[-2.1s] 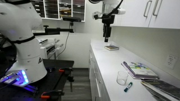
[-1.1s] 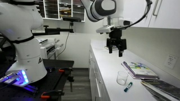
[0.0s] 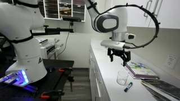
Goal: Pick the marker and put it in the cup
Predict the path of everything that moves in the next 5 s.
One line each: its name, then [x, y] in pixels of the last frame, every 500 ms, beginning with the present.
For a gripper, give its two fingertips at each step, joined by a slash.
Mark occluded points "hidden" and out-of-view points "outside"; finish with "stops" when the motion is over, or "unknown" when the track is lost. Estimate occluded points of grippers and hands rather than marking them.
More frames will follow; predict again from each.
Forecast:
green marker: [128, 87] [128, 87] [128, 87] [128, 87] [128, 87] [128, 87] [131, 88] [133, 80] [124, 66] [121, 62] [122, 62]
gripper: [124, 65]/[113, 61] [125, 76]/[112, 70] [129, 82]/[117, 76] [134, 88]/[121, 82] [135, 91]/[124, 86] [131, 92]/[125, 89] [132, 92]/[130, 91] [134, 84]/[132, 83] [127, 70]/[124, 69] [120, 64]/[118, 63] [120, 65]/[119, 64]

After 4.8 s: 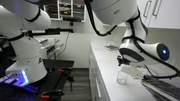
green marker: [121, 61] [124, 63] [126, 64] [127, 66] [127, 67] [126, 71] [123, 75] [121, 76] stops
gripper: [121, 63]/[119, 62] [122, 66]/[120, 65] [126, 69]/[124, 68] [127, 69]/[125, 68] [126, 71]/[124, 70] [127, 73]/[125, 72] [130, 74]/[123, 71] [133, 72]/[124, 68] [133, 70]/[124, 66] [126, 66]/[118, 64] [121, 67]/[114, 67]

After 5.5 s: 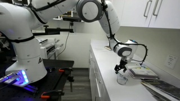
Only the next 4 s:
green marker: [121, 76] [122, 76] [122, 74] [122, 70] [124, 65] [126, 63] [128, 65] [127, 66] [125, 67]
gripper: [123, 72]/[117, 73] [121, 73]/[117, 75] [120, 74]/[118, 75] [122, 69]/[121, 70] [124, 62]/[122, 61] [126, 61]/[124, 60] [129, 63]/[127, 62] [128, 64]/[126, 63] [126, 65]/[124, 64]

